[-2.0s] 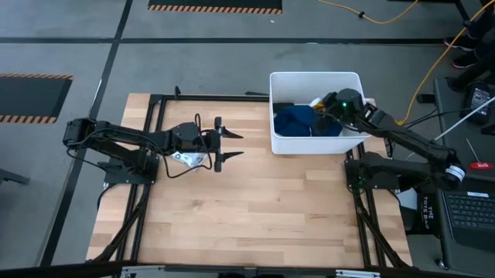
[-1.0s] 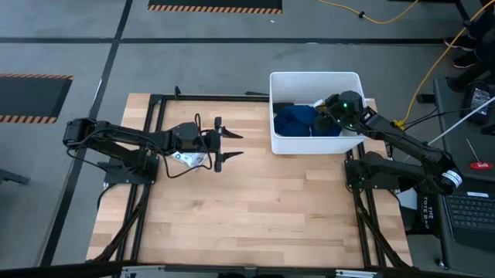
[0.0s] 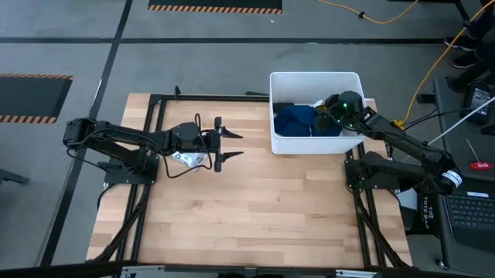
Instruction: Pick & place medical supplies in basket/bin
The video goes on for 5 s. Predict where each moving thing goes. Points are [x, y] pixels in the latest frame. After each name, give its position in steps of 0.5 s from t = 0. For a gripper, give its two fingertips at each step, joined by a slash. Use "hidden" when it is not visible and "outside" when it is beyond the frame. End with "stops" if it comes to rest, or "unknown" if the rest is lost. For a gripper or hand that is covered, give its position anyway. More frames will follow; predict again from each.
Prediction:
robot's left gripper: [244, 138]/[244, 152] [244, 138]/[244, 152] [244, 138]/[244, 152] [244, 138]/[244, 152] [243, 135]/[244, 149] [243, 135]/[244, 149] [244, 134]/[244, 148] [234, 134]/[238, 146] [209, 150]/[214, 163] [190, 156]/[198, 165] [184, 159]/[195, 164]
robot's right gripper: [317, 111]/[324, 106] [317, 111]/[324, 106] [316, 111]/[324, 105] [315, 111]/[325, 104] [310, 106]/[320, 98] [302, 103]/[307, 95] [292, 115]/[292, 114] [273, 140]/[273, 140] [265, 155]/[265, 155] stops

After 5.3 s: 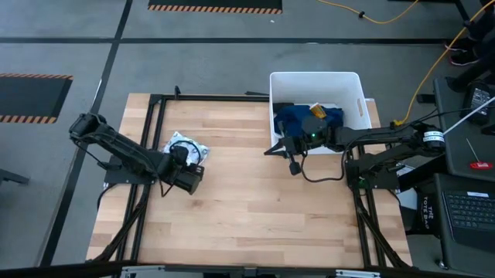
white packet with blue pattern: [186, 151] [186, 151] [186, 151] [186, 150] [185, 148] [192, 148] [199, 148] [208, 147] [212, 146] [215, 148] [222, 150]
robot's left gripper: [182, 165]/[193, 168] [184, 166]/[195, 168] [186, 164]/[197, 165] [185, 164]/[196, 165] [188, 164]/[193, 165] [191, 163]/[191, 163] [200, 163]/[200, 163] [209, 160]/[209, 160] [207, 163]/[207, 163] [208, 164]/[208, 164] [212, 167]/[212, 167]
robot's right gripper: [265, 154]/[265, 154] [265, 154]/[265, 154] [265, 154]/[265, 154] [265, 154]/[265, 154] [265, 154]/[265, 154] [265, 154]/[265, 154] [265, 154]/[265, 154] [264, 151]/[264, 151] [264, 150]/[264, 149] [265, 153]/[264, 148] [265, 158]/[261, 140]

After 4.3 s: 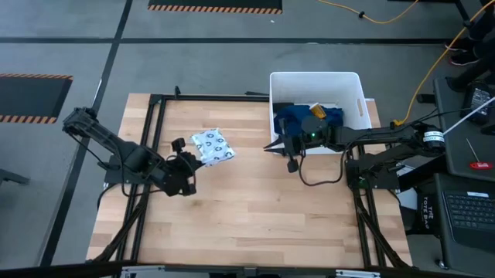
white packet with blue pattern: [213, 147] [219, 149] [226, 152] [231, 157] [233, 160] [232, 160] [233, 161] [232, 161] [232, 159] [234, 156] [240, 151]
robot's left gripper: [205, 163]/[205, 163] [211, 167]/[211, 167] [217, 170]/[217, 170] [221, 173]/[221, 173] [221, 175]/[221, 175] [221, 175]/[221, 175] [221, 174]/[221, 174] [221, 175]/[221, 175] [221, 166]/[221, 177] [212, 160]/[213, 172] [211, 160]/[212, 170]
robot's right gripper: [265, 151]/[264, 149] [265, 156]/[262, 143] [264, 161]/[260, 143] [252, 162]/[249, 143] [237, 160]/[235, 141] [236, 170]/[232, 153] [235, 168]/[233, 158] [235, 168]/[233, 159] [234, 164]/[232, 156] [234, 162]/[232, 154] [243, 158]/[242, 149]

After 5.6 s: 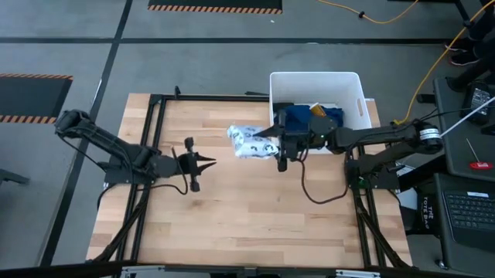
white packet with blue pattern: [253, 142] [273, 105] [295, 91] [302, 84] [308, 85] [312, 91] [312, 97] [313, 99] [314, 101] stops
robot's right gripper: [254, 147]/[253, 137] [273, 112]/[277, 103] [295, 97]/[300, 90] [302, 91]/[308, 84] [316, 91]/[321, 82] [320, 100]/[324, 91] [317, 105]/[320, 97] [317, 105]/[320, 97] [315, 108]/[317, 101] [314, 112]/[319, 99] [311, 112]/[316, 98]

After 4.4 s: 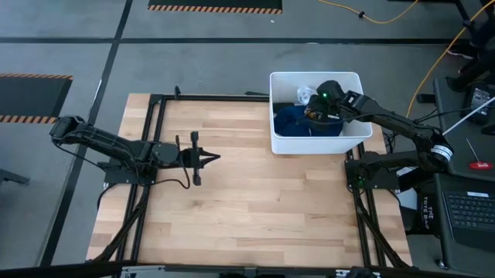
robot's left gripper: [221, 156]/[221, 157] [221, 156]/[221, 157] [220, 151]/[220, 151] [221, 158]/[221, 158] [209, 148]/[209, 148] [201, 143]/[201, 143] [196, 139]/[196, 139] [194, 137]/[194, 138] stops
robot's right gripper: [314, 112]/[319, 99] [313, 114]/[317, 100] [311, 104]/[317, 89] [302, 106]/[302, 106] [284, 121]/[284, 120] [278, 128]/[278, 128] [298, 139]/[298, 139] [308, 152]/[308, 152] [313, 155]/[313, 155] [314, 159]/[314, 159] [314, 162]/[314, 162]

